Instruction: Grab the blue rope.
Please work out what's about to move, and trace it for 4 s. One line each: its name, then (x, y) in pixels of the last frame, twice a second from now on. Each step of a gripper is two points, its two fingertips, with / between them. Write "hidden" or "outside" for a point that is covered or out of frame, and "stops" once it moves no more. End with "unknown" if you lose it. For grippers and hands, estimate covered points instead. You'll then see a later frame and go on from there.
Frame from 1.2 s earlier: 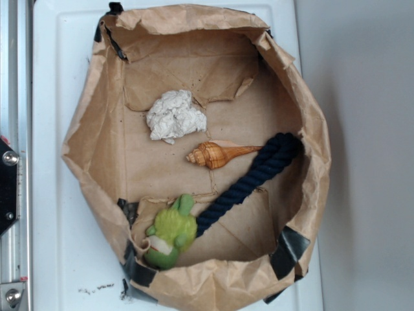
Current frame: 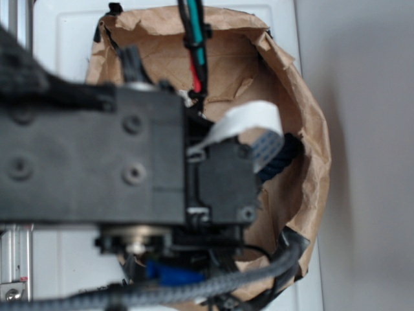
dark blue rope: (250, 180) (250, 180) (250, 180) (250, 180) (250, 180) hidden hidden (248, 186) (239, 205)
black robot gripper: (191, 143)/(197, 220) (192, 143)/(199, 218) (186, 143)/(194, 215) (190, 145)/(201, 210) (251, 157)/(254, 208) (262, 165)/(264, 207) (273, 172)/(274, 206) (255, 177)/(257, 199) (249, 182)/(252, 208)

